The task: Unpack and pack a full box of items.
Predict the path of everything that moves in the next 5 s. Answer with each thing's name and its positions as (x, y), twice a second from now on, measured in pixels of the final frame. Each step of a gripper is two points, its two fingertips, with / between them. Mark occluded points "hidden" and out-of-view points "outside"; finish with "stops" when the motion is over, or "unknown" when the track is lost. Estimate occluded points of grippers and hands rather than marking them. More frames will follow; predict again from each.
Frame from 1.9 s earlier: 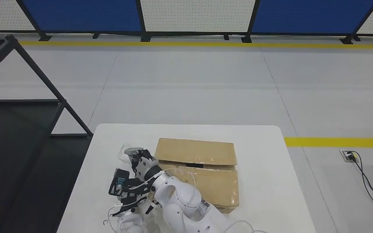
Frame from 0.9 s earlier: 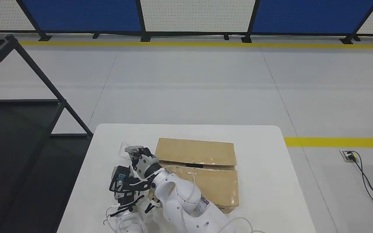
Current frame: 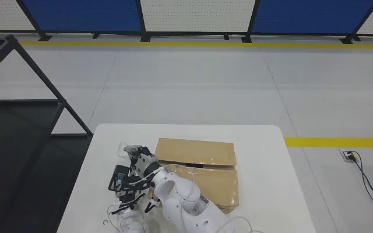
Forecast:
clear tape strip: (125, 156) (123, 156) (122, 156) (121, 158) (124, 158) (134, 158) (131, 158) (130, 157) (129, 156) (127, 155) (125, 154)
left gripper: (122, 165)/(125, 165) (118, 165)/(121, 165) (112, 166)/(114, 166) (103, 168)/(106, 168) (95, 170)/(103, 169) (85, 175)/(109, 168) (97, 174)/(124, 169) (103, 171)/(132, 167) (103, 167)/(131, 164) (101, 166)/(126, 164) (101, 167)/(115, 166)
right gripper: (124, 149)/(125, 151) (125, 148)/(126, 150) (127, 148)/(128, 151) (129, 150)/(131, 152) (131, 150)/(133, 153) (130, 151)/(132, 153) (129, 149)/(130, 152) (128, 148)/(129, 152) (130, 146)/(127, 154) (131, 144)/(125, 159) (132, 144)/(124, 166)

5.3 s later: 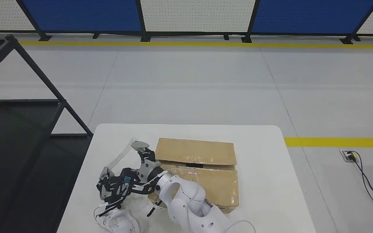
clear tape strip: (124, 153) (120, 157) (119, 154) (121, 156) (123, 165) (124, 177) (119, 181) (114, 184) (113, 182) (113, 180) (114, 178)
left gripper: (105, 167)/(108, 167) (98, 170)/(101, 170) (92, 173)/(98, 172) (80, 178)/(101, 174) (68, 187)/(100, 174) (68, 197)/(100, 186) (52, 202)/(89, 193) (37, 206)/(78, 199) (37, 203)/(77, 200) stops
right gripper: (132, 144)/(124, 170) (134, 146)/(125, 174) (136, 145)/(126, 174) (137, 144)/(128, 174) (137, 144)/(128, 174) (133, 145)/(125, 174) (132, 148)/(124, 177) (131, 150)/(124, 179) (120, 166)/(121, 194) (110, 177)/(118, 202) (109, 174)/(115, 188)

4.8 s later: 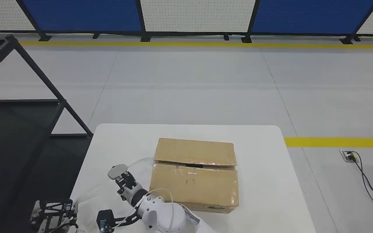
clear tape strip: (114, 179) (114, 177) (121, 167) (120, 163) (119, 159) (118, 156) (128, 158) (138, 161) stops
left gripper: (38, 201)/(78, 200) (38, 200)/(79, 200) (31, 202)/(72, 200) (39, 202)/(79, 201) (47, 202)/(85, 201) (55, 202)/(91, 202) (59, 200)/(95, 201) (63, 197)/(98, 200) (103, 178)/(134, 188) (115, 174)/(143, 188) (125, 172)/(153, 186)
right gripper: (109, 172)/(118, 193) (108, 176)/(111, 181) (108, 171)/(111, 174) (105, 164)/(107, 168) (101, 157)/(104, 163) (97, 150)/(101, 157) (96, 148)/(101, 163) (94, 146)/(102, 170) (141, 140)/(136, 166) (157, 146)/(150, 174) (162, 144)/(153, 173)

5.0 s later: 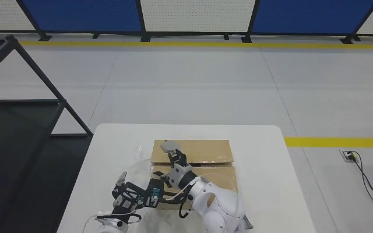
left gripper: (125, 172)/(153, 186) (124, 170)/(150, 186) (98, 168)/(132, 180) (87, 168)/(124, 179) (83, 167)/(120, 179) stops
right gripper: (162, 144)/(153, 173) (170, 141)/(159, 172) (225, 129)/(203, 158) (235, 127)/(212, 155) (239, 139)/(223, 160) (244, 154)/(238, 165) (239, 160)/(238, 173) (235, 172)/(237, 186) (232, 209)/(236, 215) (233, 214)/(238, 219) (237, 186)/(244, 195)

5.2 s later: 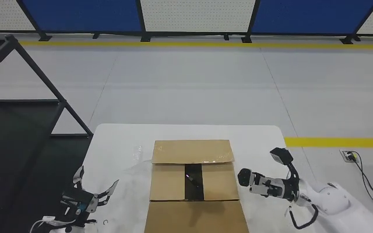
right gripper: (239, 175)/(247, 185) (234, 169)/(231, 165) (225, 148)/(222, 142) (214, 134)/(217, 127) (206, 125)/(213, 126) (202, 122)/(209, 132) (203, 130)/(202, 139) (195, 140)/(196, 151) (178, 151)/(186, 166) (169, 154)/(178, 170) (152, 153)/(162, 166)

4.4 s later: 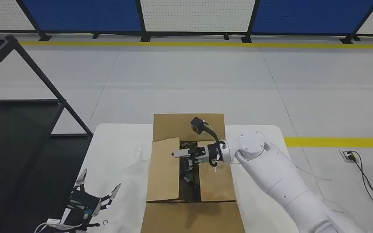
left gripper: (86, 168)/(121, 183) (80, 169)/(117, 182) (75, 169)/(113, 181) (79, 169)/(117, 182) (87, 170)/(124, 184) (95, 170)/(128, 185) (102, 168)/(133, 184) (104, 162)/(136, 180) (105, 154)/(139, 177) (106, 146)/(142, 173) (125, 146)/(159, 174)
right gripper: (172, 154)/(182, 171) (155, 153)/(165, 167) (138, 151)/(148, 163) (127, 154)/(139, 165) (123, 155)/(137, 166) (144, 146)/(156, 154) (163, 144)/(177, 152) (178, 143)/(189, 152) (194, 142)/(200, 150) (209, 141)/(210, 148) (223, 141)/(222, 148)

